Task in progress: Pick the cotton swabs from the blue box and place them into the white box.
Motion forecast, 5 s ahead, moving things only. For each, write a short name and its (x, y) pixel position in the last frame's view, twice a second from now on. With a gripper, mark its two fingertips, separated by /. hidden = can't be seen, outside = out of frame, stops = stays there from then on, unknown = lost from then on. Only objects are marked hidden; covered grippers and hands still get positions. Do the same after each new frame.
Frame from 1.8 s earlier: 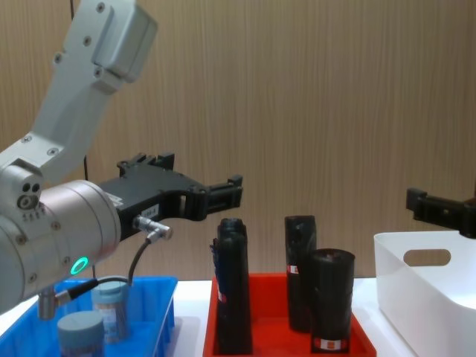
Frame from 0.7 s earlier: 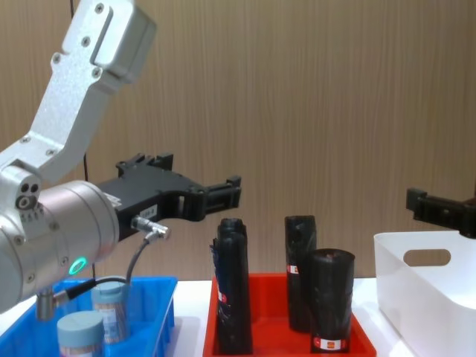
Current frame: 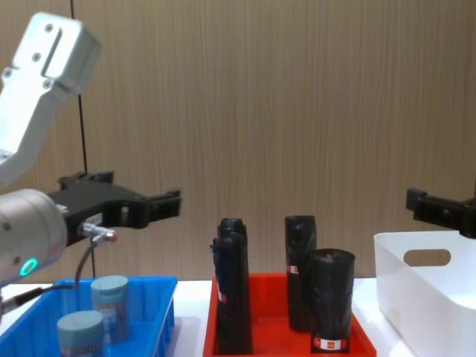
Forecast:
cotton swab jar with blue lid: (82, 347) (82, 347) (82, 347) (82, 347) (82, 347) (82, 347) (82, 347) (84, 344) (93, 325) (120, 283) (164, 242)
left gripper: (176, 203)/(109, 181) (123, 235)/(51, 222) (97, 269)/(22, 263) (102, 289)/(32, 286) (108, 306)/(44, 304) (108, 320)/(46, 316) (115, 326)/(54, 321) (113, 324)/(64, 320) (116, 304)/(75, 302) (141, 261)/(99, 259) (184, 219)/(143, 217)

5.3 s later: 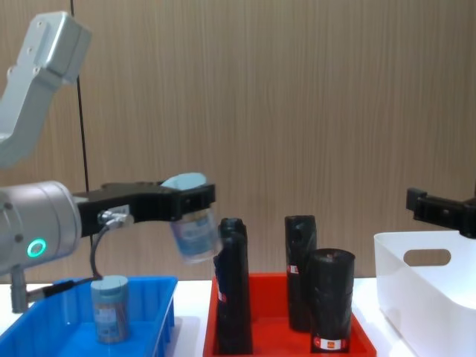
cotton swab jar with blue lid: (191, 218) (241, 213) (278, 224) (289, 233) (294, 236) stops
left gripper: (210, 194)/(169, 191) (257, 187)/(216, 184) (293, 196)/(251, 192) (305, 203)/(262, 197) (308, 205)/(266, 199) (309, 206)/(267, 200) (309, 206)/(267, 200) (309, 206)/(267, 200) (309, 206)/(267, 200) (311, 207)/(267, 200) (315, 208)/(266, 199)
right gripper: (412, 199)/(475, 189) (412, 199)/(475, 189) (412, 199)/(475, 189) (407, 201)/(471, 189) (385, 210)/(445, 190) (358, 230)/(414, 202) (329, 256)/(379, 221) (302, 274)/(347, 236) (278, 275)/(323, 239) (269, 268)/(309, 238) (271, 263)/(302, 239)

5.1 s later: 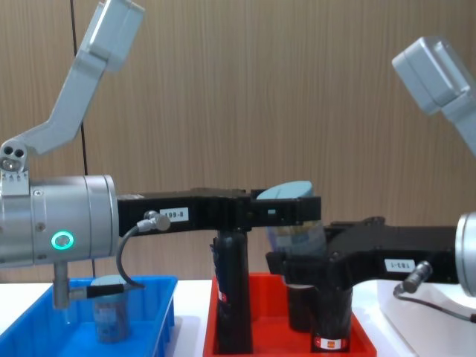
cotton swab jar with blue lid: (295, 235) (345, 213) (411, 192) (442, 191) hidden hidden hidden hidden hidden hidden hidden
left gripper: (316, 208)/(266, 199) (316, 208)/(266, 199) (316, 208)/(266, 199) (316, 208)/(266, 199) (316, 208)/(266, 199) (315, 209)/(264, 199) (305, 216)/(251, 201) (287, 218)/(229, 198) (267, 211)/(205, 187) (248, 199)/(183, 173) (238, 191)/(170, 164)
right gripper: (271, 263)/(300, 239) (323, 239)/(355, 219) (389, 217)/(425, 199) (429, 226)/(462, 209) (450, 252)/(472, 237) (457, 262)/(475, 247) (445, 255)/(475, 241) (429, 242)/(475, 228) (417, 219)/(475, 207) (412, 204)/(475, 193) (412, 199)/(475, 189)

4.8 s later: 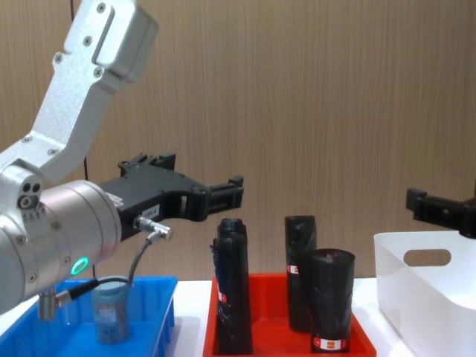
black garbage bag roll: (331, 312) (331, 312) (331, 312) (331, 312) (331, 312) (331, 312) (331, 311) (330, 306) (333, 278) (363, 214) (418, 170)
right gripper: (411, 199)/(475, 189) (412, 199)/(475, 189) (395, 217)/(459, 204) (365, 243)/(422, 226) (337, 262)/(389, 241) (326, 277)/(372, 254) (314, 281)/(348, 263) (313, 277)/(337, 263) (315, 245)/(341, 233) (344, 178)/(370, 168) (401, 136)/(428, 129)

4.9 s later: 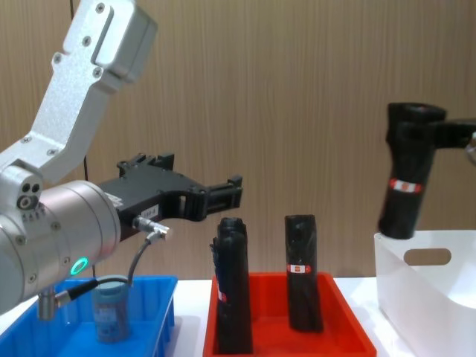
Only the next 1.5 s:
black garbage bag roll: (408, 170) (457, 171) (472, 242) (470, 283)
right gripper: (391, 135)/(418, 128) (440, 139)/(469, 132) (445, 199)/(475, 187) (440, 196)/(475, 186)

